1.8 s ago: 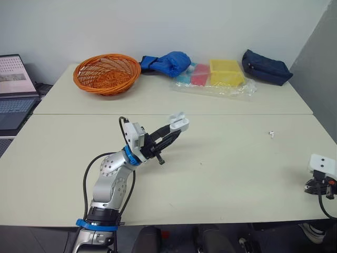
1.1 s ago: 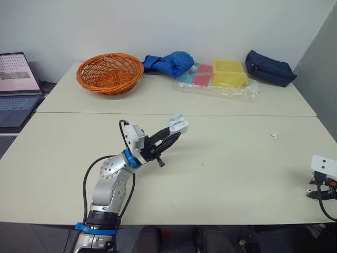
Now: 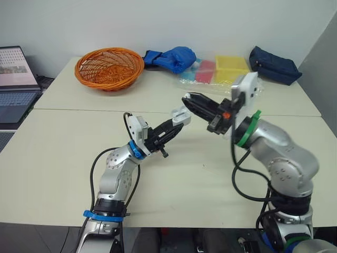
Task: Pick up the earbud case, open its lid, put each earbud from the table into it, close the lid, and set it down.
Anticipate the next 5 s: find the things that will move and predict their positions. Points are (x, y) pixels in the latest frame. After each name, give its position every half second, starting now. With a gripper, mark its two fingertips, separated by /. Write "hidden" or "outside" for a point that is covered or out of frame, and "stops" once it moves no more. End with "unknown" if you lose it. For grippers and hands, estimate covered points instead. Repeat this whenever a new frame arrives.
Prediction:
white earbud case: (181, 116) (181, 113) (180, 111) (180, 111) (180, 110) (177, 111) (169, 114) (168, 118) (166, 122) (166, 124) (167, 125)
white earbud: (187, 96) (176, 104) (176, 106) (172, 114) (181, 141) (198, 183) (192, 206) (192, 207) (193, 208) (193, 212) (192, 219)
left gripper: (178, 118)/(184, 124) (179, 115)/(184, 122) (178, 114)/(183, 120) (177, 113)/(183, 120) (178, 113)/(184, 119) (174, 113)/(180, 119) (167, 115)/(173, 121) (165, 120)/(171, 125) (164, 124)/(169, 129) (163, 126)/(169, 132) (165, 127)/(171, 133)
right gripper: (182, 99)/(187, 93) (171, 105)/(176, 101) (172, 108)/(177, 104) (170, 109)/(179, 105) (170, 107)/(183, 101) (190, 111)/(203, 104) (211, 136)/(221, 127) (205, 165)/(211, 157) (199, 194)/(201, 187) (198, 214)/(196, 205) (204, 218)/(199, 203)

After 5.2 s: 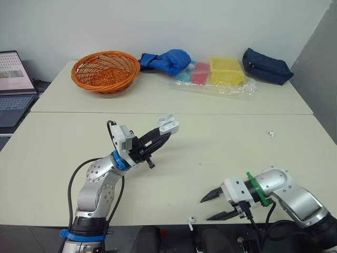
white earbud case: (168, 125) (168, 126) (168, 127) (167, 128) (167, 128) (166, 130) (165, 133) (164, 134) (164, 132) stops
white earbud: (191, 222) (191, 222) (191, 222) (191, 222) (191, 221) (190, 218) (190, 216) (190, 215) (190, 211) (190, 208) (231, 196)
left gripper: (165, 127)/(171, 133) (165, 128)/(171, 134) (165, 130)/(171, 136) (165, 130)/(171, 136) (165, 130)/(170, 136) (164, 132)/(170, 138) (162, 134)/(168, 140) (161, 135)/(166, 141) (162, 134)/(167, 140) stops
right gripper: (206, 220)/(200, 202) (199, 228)/(190, 201) (194, 229)/(184, 204) (193, 224)/(186, 209) (193, 222)/(187, 208) (191, 214)/(188, 207) (195, 214)/(191, 203) (200, 220)/(192, 200) (193, 217)/(188, 203) (186, 214)/(184, 207) (227, 200)/(227, 194)

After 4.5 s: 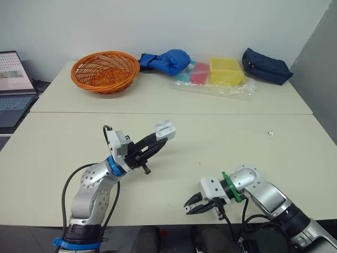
white earbud case: (165, 130) (166, 131) (168, 132) (168, 132) (169, 132) (169, 132) (169, 131) (175, 122) (183, 112) (186, 109) (187, 110)
white earbud: (190, 208) (231, 196) (273, 183) (285, 184) (284, 183) (282, 182) (281, 181) (215, 128) (181, 99) (181, 103) (183, 109)
left gripper: (162, 132)/(168, 138) (164, 133)/(169, 139) (165, 133)/(171, 139) (165, 133)/(171, 139) (166, 133)/(172, 139) (166, 133)/(172, 139) (166, 133)/(172, 139) (172, 124)/(179, 130) (181, 113)/(188, 119) (184, 111)/(190, 117) (184, 112)/(190, 118)
right gripper: (186, 214)/(184, 207) (227, 200)/(227, 194) (269, 187)/(269, 181) (285, 191)/(287, 178) (282, 191)/(286, 178) (278, 186)/(282, 176) (278, 184)/(280, 178) (211, 130)/(215, 125) (175, 100)/(182, 96) (177, 103)/(183, 99) (176, 107)/(186, 102)

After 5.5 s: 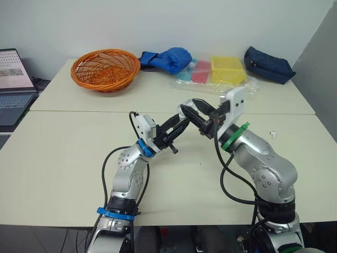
white earbud case: (188, 110) (184, 111) (183, 111) (183, 111) (184, 112) (185, 115) (186, 118) (186, 117) (188, 118) stops
white earbud: (185, 112) (181, 113) (180, 113) (180, 113) (181, 115) (182, 118) (183, 120) (182, 120) (185, 121) stops
white earbud: (272, 135) hidden hidden hidden hidden (259, 151) (294, 176) (300, 183) hidden (305, 189) (302, 188)
left gripper: (184, 112)/(191, 119) (181, 113)/(187, 119) (181, 113)/(187, 119) (181, 113)/(187, 119) (182, 114)/(187, 120) (182, 116)/(188, 123) (183, 120)/(189, 125) (183, 119)/(189, 125) (185, 120)/(191, 125) stops
right gripper: (180, 105)/(192, 99) (259, 118)/(273, 116) (259, 132)/(274, 130) (261, 131)/(271, 131) (259, 139)/(266, 138) (255, 153)/(259, 149) (290, 179)/(290, 172) (294, 187)/(293, 181) (295, 189)/(295, 174) (299, 194)/(301, 180) (298, 193)/(299, 184)

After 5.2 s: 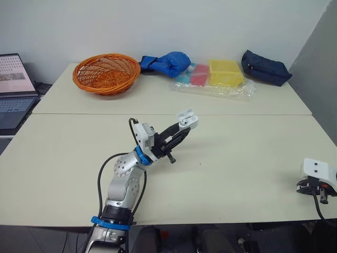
white earbud case: (187, 120) (189, 118) (188, 114) (189, 114) (191, 115) (191, 115) (191, 115) (192, 117) (194, 123) (195, 127) (191, 128)
white earbud: (300, 188) (237, 139) (203, 99) (198, 105) (196, 109) (196, 110) (196, 112) (196, 113) hidden hidden hidden
left gripper: (184, 122)/(191, 128) (186, 120)/(192, 126) (185, 115)/(191, 122) (186, 116)/(192, 122) (187, 118)/(194, 123) (188, 117)/(194, 123) (188, 117)/(194, 123) (189, 119)/(195, 125) (191, 122)/(196, 129) (192, 125)/(196, 132) (188, 127)/(192, 132)
right gripper: (296, 191)/(297, 184) (234, 141)/(239, 136) (197, 101)/(203, 96) (193, 105)/(199, 101) (192, 109)/(197, 105) (197, 103)/(205, 97) (202, 97)/(212, 89) (203, 98)/(212, 90) (197, 108)/(202, 102) (196, 115)/(199, 110) (209, 123)/(214, 109)

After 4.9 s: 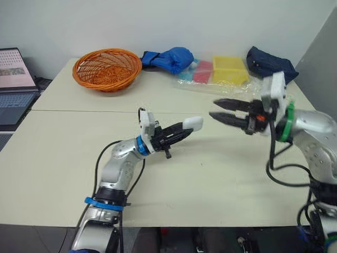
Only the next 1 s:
white earbud case: (193, 124) (186, 143) (179, 152)
left gripper: (189, 123)/(193, 129) (185, 145)/(187, 144) (180, 153)/(181, 150)
right gripper: (209, 113)/(213, 102) (211, 164)/(215, 139) (210, 164)/(216, 139)

